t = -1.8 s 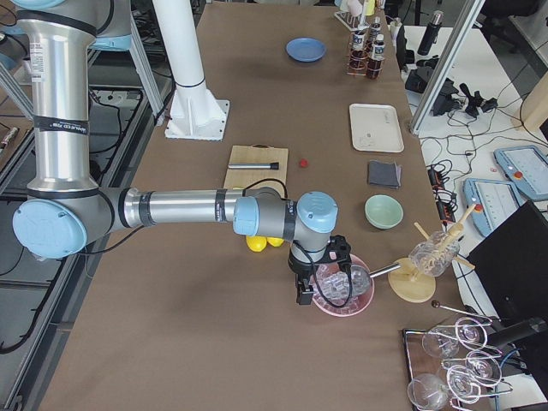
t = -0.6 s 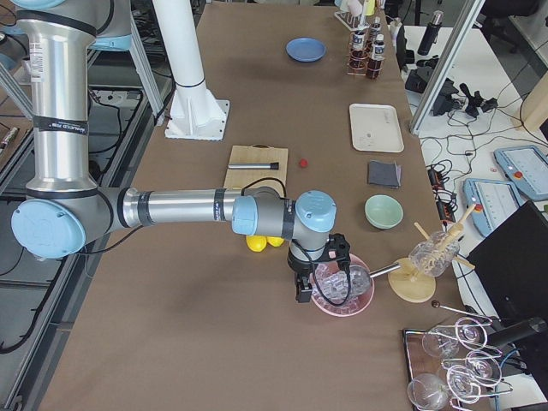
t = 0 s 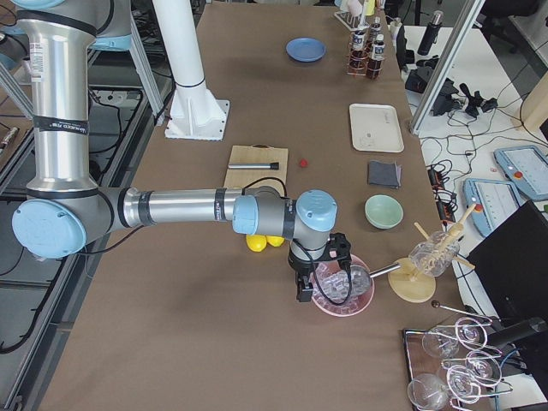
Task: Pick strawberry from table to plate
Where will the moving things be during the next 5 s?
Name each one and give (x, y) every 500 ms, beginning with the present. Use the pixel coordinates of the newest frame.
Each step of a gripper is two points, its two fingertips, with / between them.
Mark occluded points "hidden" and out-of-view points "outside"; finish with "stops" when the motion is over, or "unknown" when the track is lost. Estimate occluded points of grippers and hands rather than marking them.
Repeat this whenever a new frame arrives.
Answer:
robot's left gripper: outside outside outside outside (307, 1)/(305, 8) (311, 19)/(311, 25) (313, 31)/(312, 38) (311, 38)/(310, 44) (310, 39)/(308, 44) stops

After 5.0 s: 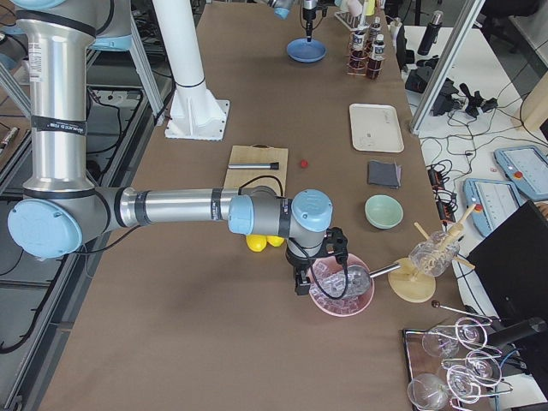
blue plate: (307, 51) (309, 58) (311, 65) (307, 77) (296, 93) (288, 107) (288, 112) (287, 118) stops
robot's left gripper: (308, 42)/(308, 43) (309, 41)/(309, 41) (310, 47)/(310, 47) (307, 67)/(308, 67) (294, 87)/(295, 87) (287, 99)/(287, 99) (286, 100)/(286, 100) (285, 99)/(286, 101) (285, 94)/(287, 100) (296, 79)/(298, 84) (306, 57)/(306, 64)
robot's right gripper: (294, 258)/(299, 288) (309, 230)/(315, 258) (311, 183)/(314, 208) (306, 161)/(307, 182) (301, 152)/(300, 171) (303, 153)/(302, 170) (304, 154)/(303, 170) (304, 158)/(303, 169) (304, 160)/(304, 165) (305, 140)/(304, 145) (292, 118)/(291, 123)

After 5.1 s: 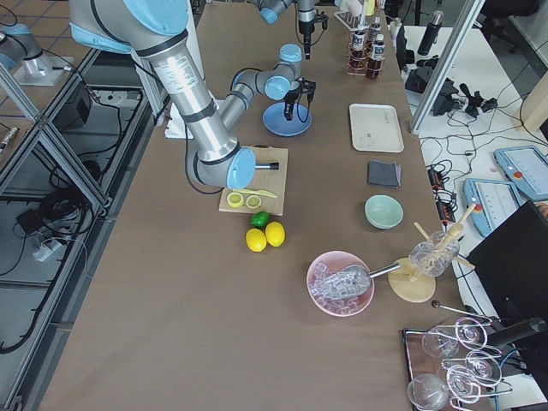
robot's left gripper: (308, 52)/(307, 59) (308, 47)/(308, 55) (309, 47)/(308, 54) (309, 45)/(309, 52) (309, 31)/(308, 37) (309, 14)/(307, 20) (306, 5)/(303, 11) (306, 1)/(303, 9) stops
robot's right gripper: (290, 115)/(288, 120) (287, 115)/(286, 120) (288, 114)/(286, 122) (298, 108)/(294, 123) (316, 137)/(314, 155) (313, 210)/(317, 234) (299, 270)/(305, 300) (299, 276)/(304, 307) stops

